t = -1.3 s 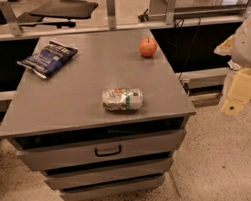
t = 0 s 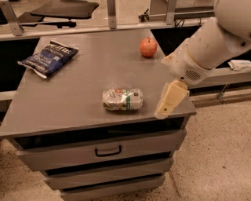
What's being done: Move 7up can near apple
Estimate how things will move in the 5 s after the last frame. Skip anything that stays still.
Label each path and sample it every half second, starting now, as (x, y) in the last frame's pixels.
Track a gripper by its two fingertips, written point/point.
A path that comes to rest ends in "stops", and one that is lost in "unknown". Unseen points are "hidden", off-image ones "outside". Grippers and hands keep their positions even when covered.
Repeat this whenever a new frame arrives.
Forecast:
silver 7up can: (122, 99) (122, 99) (122, 99) (121, 100) (123, 97) (130, 91) (133, 88) (137, 85) (145, 78) (151, 72) (152, 68)
robot gripper: (158, 117)/(162, 61) (143, 118)/(152, 67) (132, 121)/(144, 73) (126, 115)/(132, 88) (128, 109)/(131, 90) (135, 103)/(138, 84) (138, 100)/(141, 81) (142, 97)/(145, 79) (151, 90)/(153, 72) (156, 83)/(158, 65) (158, 78)/(159, 61)

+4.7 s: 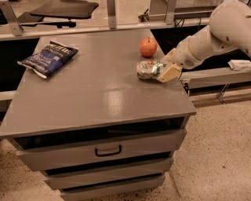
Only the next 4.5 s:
silver 7up can: (153, 70) (152, 67) (154, 60) (154, 60) (153, 60) stops
robot gripper: (158, 80)/(160, 63) (157, 77)/(158, 60) (159, 69)/(160, 53) (159, 69)/(160, 52) (157, 70)/(158, 53) (158, 73)/(160, 48) (158, 76)/(161, 43) (161, 77)/(165, 38) (166, 73)/(173, 33) (176, 70)/(188, 26)

